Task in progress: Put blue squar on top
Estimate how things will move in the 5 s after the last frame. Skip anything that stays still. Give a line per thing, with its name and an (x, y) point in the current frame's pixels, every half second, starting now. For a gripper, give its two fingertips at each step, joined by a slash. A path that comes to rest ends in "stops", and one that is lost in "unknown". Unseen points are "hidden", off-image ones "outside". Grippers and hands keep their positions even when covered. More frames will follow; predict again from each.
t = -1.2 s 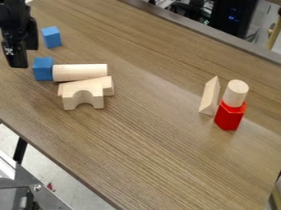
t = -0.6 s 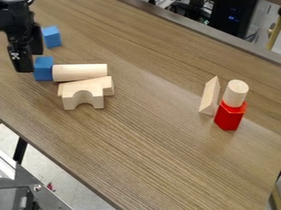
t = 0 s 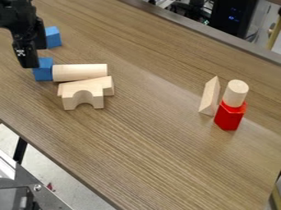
blue cube: (43, 69) (44, 69) (44, 68) (45, 56) (79, 31) (124, 10) (176, 11) (209, 37) (231, 61) (236, 65) (241, 68)
black robot gripper: (31, 66)/(41, 48) (34, 70)/(43, 51) (37, 73)/(43, 59) (37, 63)/(44, 50) (71, 37)/(77, 23) (115, 14)/(121, 2) (167, 15)/(175, 3) (198, 42)/(208, 29) (220, 65)/(231, 53) (226, 69)/(236, 56) (232, 72)/(242, 60)

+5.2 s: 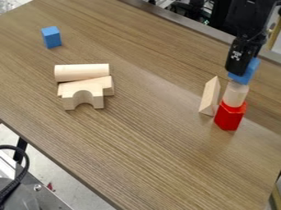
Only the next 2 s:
blue cube: (244, 69) (242, 74) (242, 77) (243, 78) (244, 78)
black robot gripper: (234, 73)/(244, 61) (233, 78)/(242, 66) (232, 81)/(242, 68) stops

